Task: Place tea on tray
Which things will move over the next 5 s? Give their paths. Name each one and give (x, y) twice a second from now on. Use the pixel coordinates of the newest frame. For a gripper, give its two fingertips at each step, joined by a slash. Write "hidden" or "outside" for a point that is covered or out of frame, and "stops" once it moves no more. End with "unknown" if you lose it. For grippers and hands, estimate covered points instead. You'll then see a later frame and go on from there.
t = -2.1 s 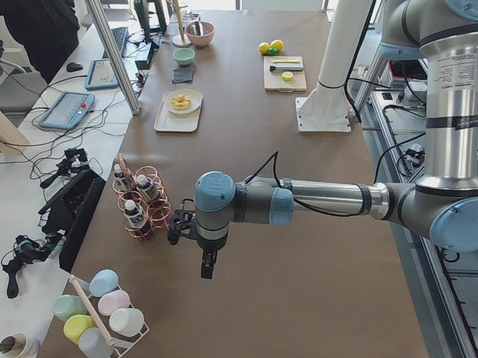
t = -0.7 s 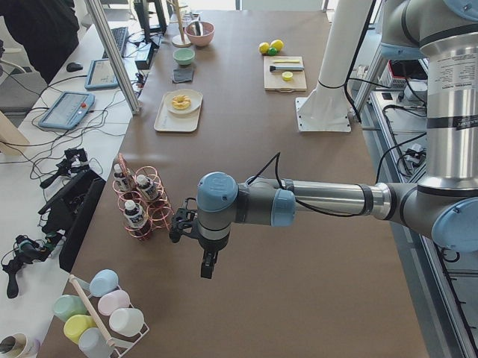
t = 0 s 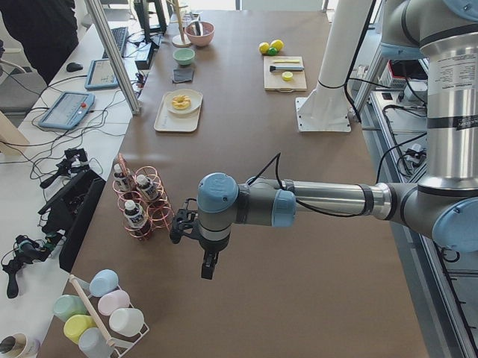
robot's left gripper: (209, 275)/(216, 246) (209, 274)/(216, 246) (208, 274)/(216, 246) (208, 274)/(216, 246) (204, 271)/(212, 243) (200, 269)/(210, 242) (193, 244)/(202, 219) (185, 211)/(193, 189) (172, 192)/(178, 172) (162, 183)/(168, 165) (156, 181)/(163, 165)

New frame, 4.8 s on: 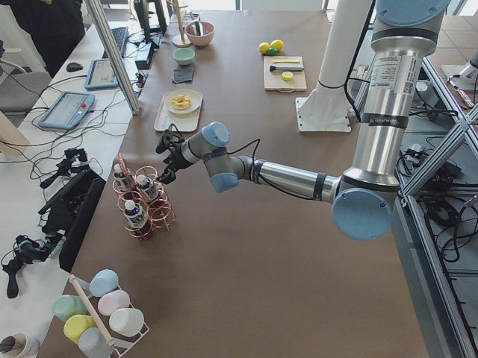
robot's left gripper: (158, 181)/(164, 164) (151, 182)/(160, 166) (143, 182)/(152, 168) (138, 183)/(145, 171) (136, 183)/(143, 171) (137, 182)/(143, 171) (138, 184)/(144, 173) (138, 182)/(143, 174) (139, 181)/(143, 175) (137, 180)/(140, 173) (135, 175)/(138, 168)

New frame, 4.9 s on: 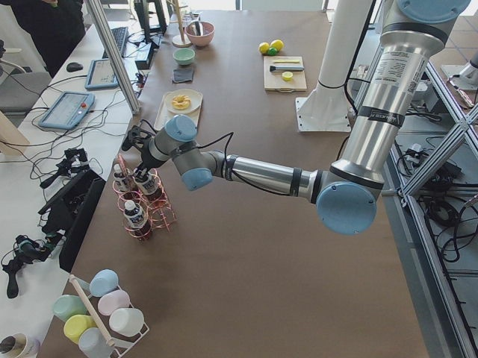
tea bottle with white cap: (148, 185) (148, 175) (148, 165) (149, 154) (154, 140) (169, 120) (194, 99) (212, 91) (225, 86) (229, 89) (233, 91)
robot's left gripper: (135, 176)/(139, 169) (134, 167)/(138, 160) (131, 157)/(135, 150) (135, 140)/(139, 132) (144, 118)/(146, 112) (164, 96)/(165, 91) (188, 82)/(189, 78) (210, 74)/(210, 69) (222, 70)/(223, 66) (226, 74)/(227, 70) (233, 77)/(234, 74)
robot's right gripper: outside outside (238, 0)/outside (238, 0)/outside (238, 0)/outside outside outside outside (229, 1)/outside (229, 3)/outside (227, 7)/(225, 1)

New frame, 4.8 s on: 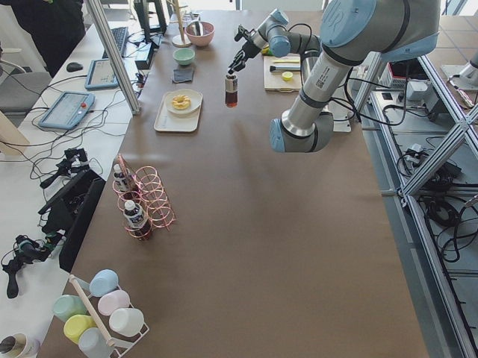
robot's left gripper: (230, 76)/(231, 72) (235, 79)/(235, 76) (235, 81)/(235, 78) (235, 83)/(235, 74) (233, 77)/(235, 66) (214, 78)/(216, 67) (189, 98)/(194, 87) (165, 132)/(175, 118) (166, 176)/(179, 158) (175, 220)/(187, 197) (184, 247)/(194, 222)
robot's right gripper: (228, 5)/outside (227, 7)/(225, 2) (227, 7)/(225, 2) (223, 6)/(222, 0) (216, 6)/(216, 2) (215, 11)/(214, 7) (210, 22)/(210, 19) (211, 42)/(213, 38) (217, 50)/(221, 45) (223, 59)/(227, 53) (227, 65)/(231, 59)

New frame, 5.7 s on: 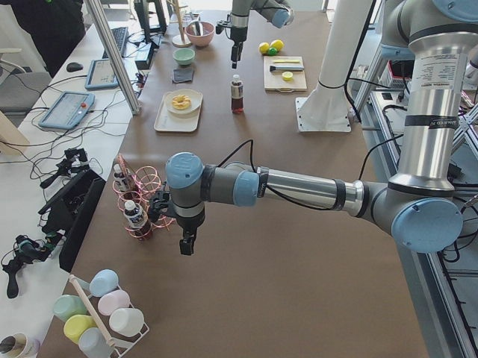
tea bottle with white cap: (237, 95) (237, 95) (237, 95) (237, 95) (237, 95) (237, 95) (227, 90) (214, 90) (199, 93) (183, 97) (176, 102)
robot's left gripper: (191, 249)/(196, 223) (190, 248)/(195, 222) (190, 248)/(195, 222) (188, 246)/(193, 220) (186, 244)/(192, 219) (184, 242)/(190, 216) (182, 239)/(188, 214) (180, 237)/(185, 212) stops
robot's right gripper: (234, 72)/(237, 65) (236, 78)/(239, 69) (232, 79)/(235, 71) (232, 82)/(235, 73) (233, 82)/(234, 78) (230, 78)/(231, 75) (224, 72)/(225, 69) (208, 74)/(210, 70) (188, 78)/(190, 74) (173, 85)/(175, 81) (169, 89)/(171, 85)

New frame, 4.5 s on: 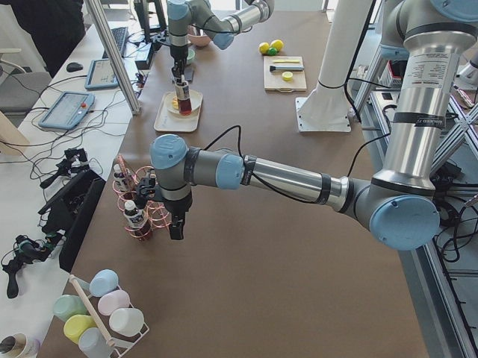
tea bottle with white cap: (183, 97) (176, 103) (175, 105) (175, 107) (174, 107) stops
robot's left gripper: (180, 237)/(186, 212) (180, 235)/(185, 211) (179, 236)/(184, 211) (179, 236)/(184, 211) (176, 235)/(181, 211) (173, 234)/(179, 210) (173, 234)/(179, 209) (177, 237)/(182, 212) (182, 241)/(186, 216) (186, 247)/(190, 222) (187, 248)/(190, 222)
robot's right gripper: (173, 85)/(175, 81) (169, 89)/(171, 85) (169, 91)/(171, 87) (168, 93)/(170, 89) (168, 93)/(170, 89) (166, 94)/(171, 83) (167, 81)/(172, 70) (190, 52)/(192, 41) (209, 26)/(210, 17) (223, 7)/outside (231, 6)/outside

